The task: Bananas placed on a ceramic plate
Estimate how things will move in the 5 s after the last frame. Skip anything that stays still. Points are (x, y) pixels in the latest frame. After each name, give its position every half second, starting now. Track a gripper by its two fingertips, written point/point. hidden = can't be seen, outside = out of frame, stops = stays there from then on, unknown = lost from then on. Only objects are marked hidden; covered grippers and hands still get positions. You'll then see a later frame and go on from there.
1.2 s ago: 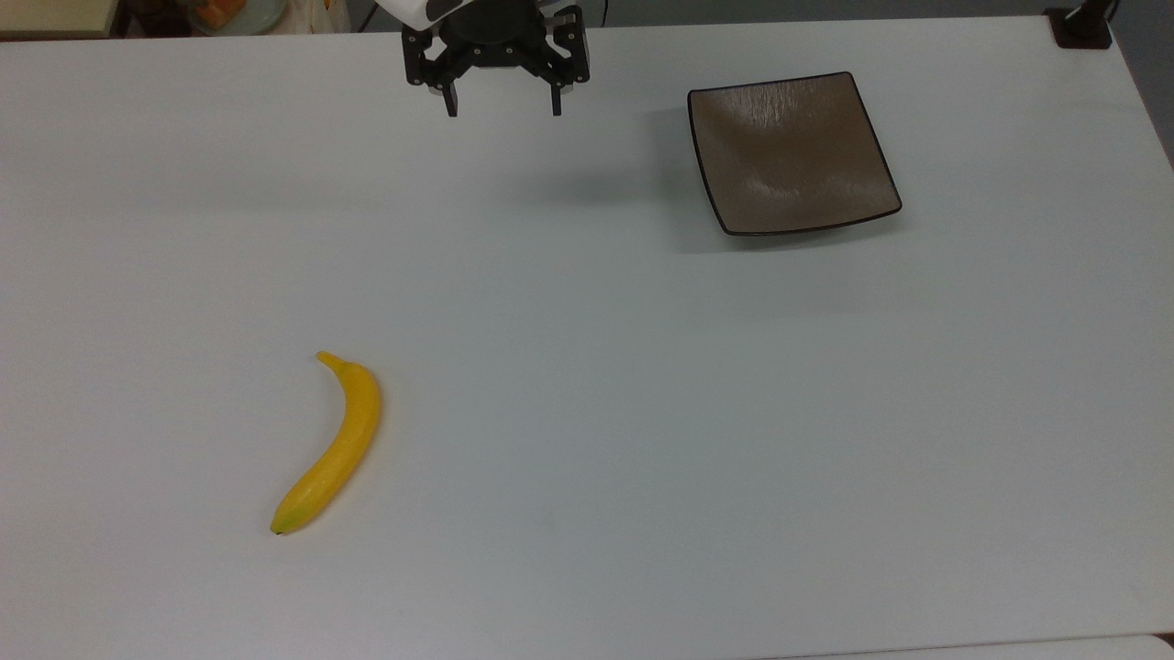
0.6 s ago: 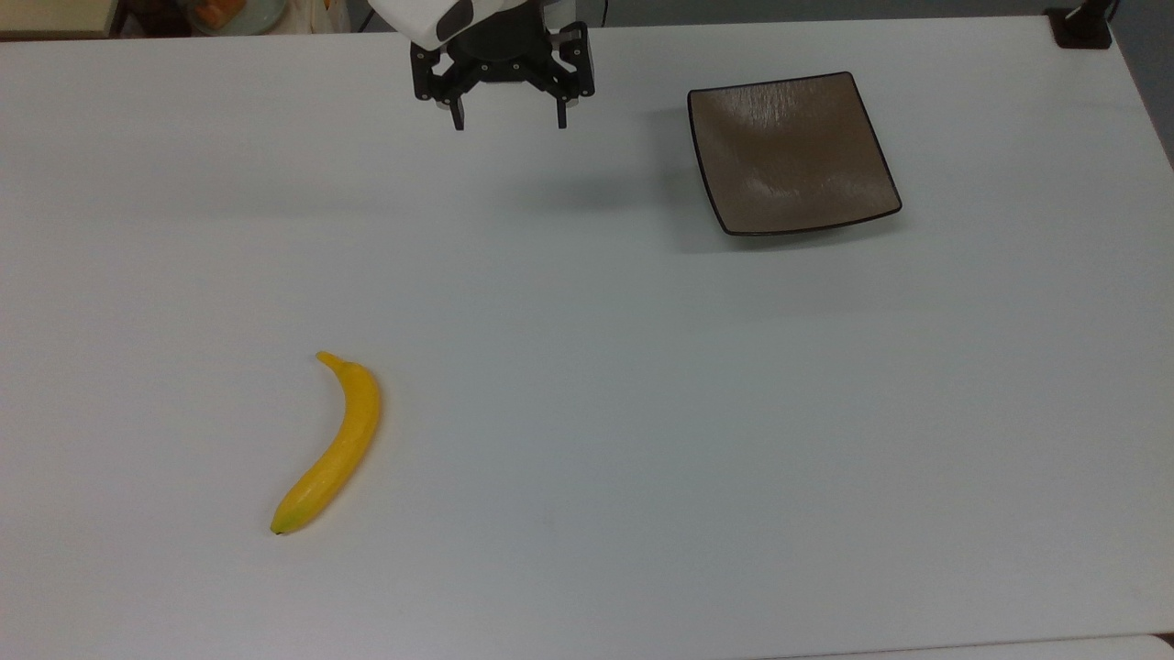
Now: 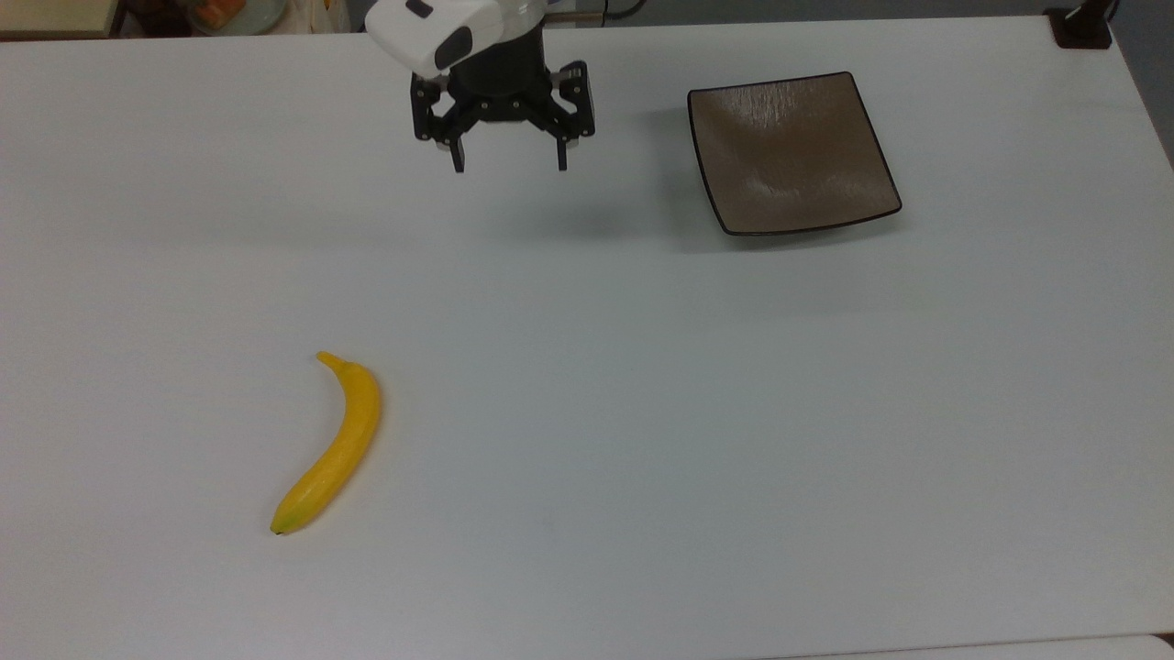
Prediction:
yellow banana: (341, 444) (341, 444) (341, 444) (341, 444) (341, 444) (341, 444) (341, 444) (337, 443) (324, 439) (322, 435) (417, 333)
gripper: (464, 165)/(557, 163) (432, 223)/(525, 225) (370, 261)/(463, 269) (350, 294)/(439, 304) (277, 339)/(359, 358) (255, 400)/(330, 424) (283, 412)/(356, 439) (307, 420)/(376, 445) (334, 437)/(359, 446) (331, 433)/(356, 442) (422, 330)/(452, 335)

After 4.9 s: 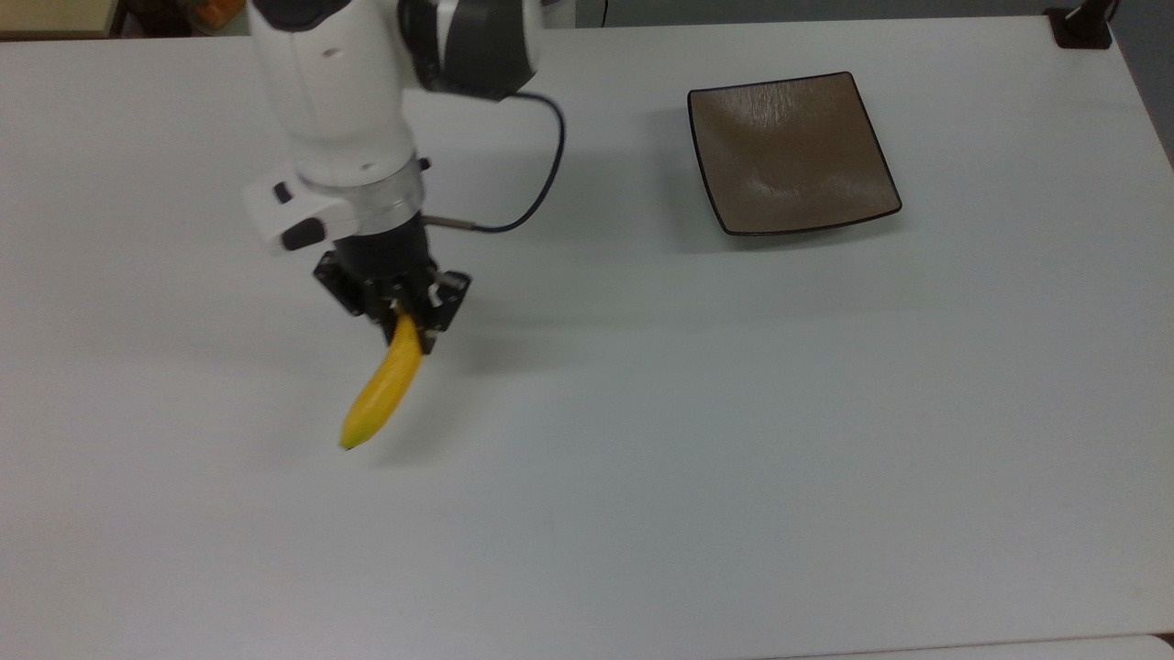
yellow banana: (389, 346) (540, 276) (655, 213) (740, 157) (781, 131) (774, 148) stops
gripper: (392, 347)/(421, 352) (541, 272)/(571, 272) (655, 209)/(685, 205) (743, 152)/(771, 145) (779, 110)/(834, 95) (756, 111)/(837, 90) (644, 121)/(722, 103) (495, 120)/(583, 111) (442, 120)/(532, 111) (435, 120)/(525, 112) (426, 119)/(517, 113)

